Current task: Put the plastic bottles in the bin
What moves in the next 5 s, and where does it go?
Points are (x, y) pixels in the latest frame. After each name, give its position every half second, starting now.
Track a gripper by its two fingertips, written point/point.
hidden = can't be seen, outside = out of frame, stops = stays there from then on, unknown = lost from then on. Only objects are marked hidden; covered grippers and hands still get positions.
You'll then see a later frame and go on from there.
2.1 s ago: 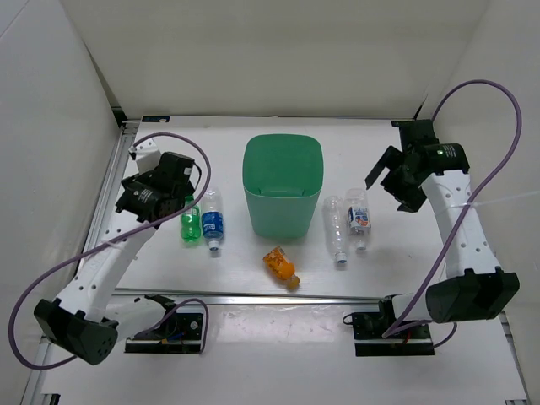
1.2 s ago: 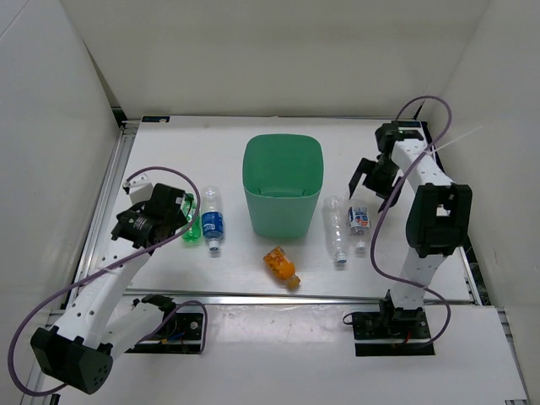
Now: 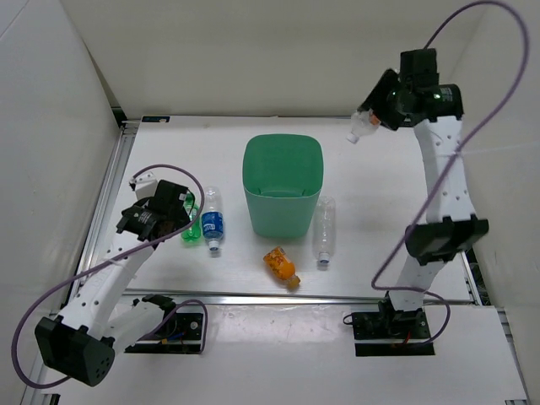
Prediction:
clear bottle with blue, white and orange label: (372, 116) (285, 163) (289, 191) stops
clear unlabelled bottle: (325, 229) (331, 229) (330, 229) (326, 229) (332, 230) (335, 170) (300, 146) (265, 185) stops
green bottle: (191, 219) (191, 219) (191, 219) (191, 219) (191, 219) (191, 219) (191, 219) (191, 219) (191, 219) (194, 192) (198, 149)
robot's left gripper: (147, 233)/(175, 219) (150, 228)/(178, 214) (151, 229)/(178, 215) (156, 238)/(182, 222) (160, 242)/(187, 227) (162, 242)/(188, 228) (167, 237)/(193, 223) (174, 225)/(199, 212) (177, 220)/(201, 209) (178, 225)/(198, 215) (176, 199)/(193, 187)
robot's right gripper: (360, 110)/(375, 122) (270, 145)/(298, 150) (354, 144)/(382, 161) (334, 207)/(360, 221) (322, 226)/(341, 235) (347, 119)/(361, 129) (289, 130)/(315, 137) (309, 136)/(340, 144) (313, 145)/(345, 151) (313, 147)/(345, 153) (314, 151)/(346, 157)

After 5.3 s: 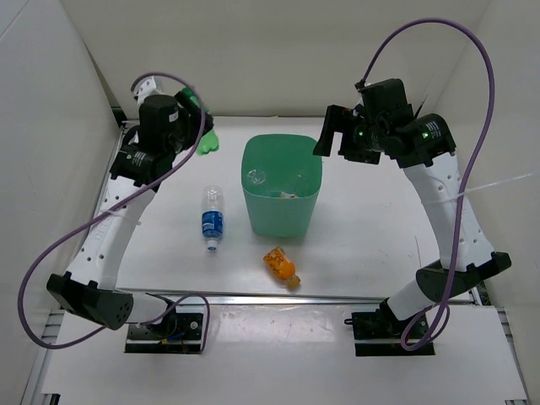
clear unlabelled bottle: (265, 186) (265, 186) (275, 177) stops
green bottle: (201, 124) (278, 168) hidden hidden hidden hidden hidden hidden hidden hidden hidden
clear bottle with blue label: (213, 218) (213, 218) (213, 218) (213, 218) (210, 206) (211, 131) (252, 160) (283, 185) stops
robot's left gripper: (193, 132)/(211, 117) (269, 138)/(299, 132) (182, 176)/(209, 161) (197, 210)/(221, 200) (205, 215)/(217, 210) (202, 111)/(217, 103) (273, 134)/(302, 129) (176, 145)/(207, 131) (149, 215)/(176, 197) (153, 226)/(179, 208) (152, 228)/(181, 213)
robot's right gripper: (315, 151)/(348, 156) (332, 150)/(363, 161) (329, 153)/(360, 164) (326, 154)/(356, 165) (326, 154)/(356, 165) (325, 155)/(356, 165) (326, 155)/(357, 166) (300, 198)/(332, 192) (286, 281)/(303, 259) (272, 281)/(290, 258) (272, 279)/(286, 263)

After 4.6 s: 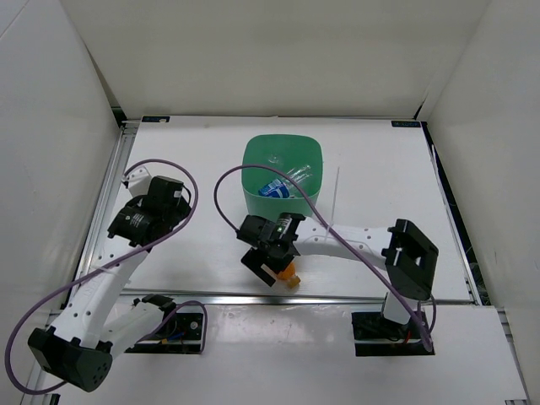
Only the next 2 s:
small orange bottle: (281, 267) (280, 269) (252, 176) (267, 185) (272, 191)
robot's left gripper: (153, 226)/(180, 209) (152, 228)/(180, 213) (150, 231)/(178, 215) (148, 229)/(176, 213) (141, 231)/(168, 214)
robot's right gripper: (270, 280)/(289, 257) (274, 278)/(285, 264) (234, 192)/(255, 178) (263, 158)/(297, 148) (305, 155)/(339, 159)

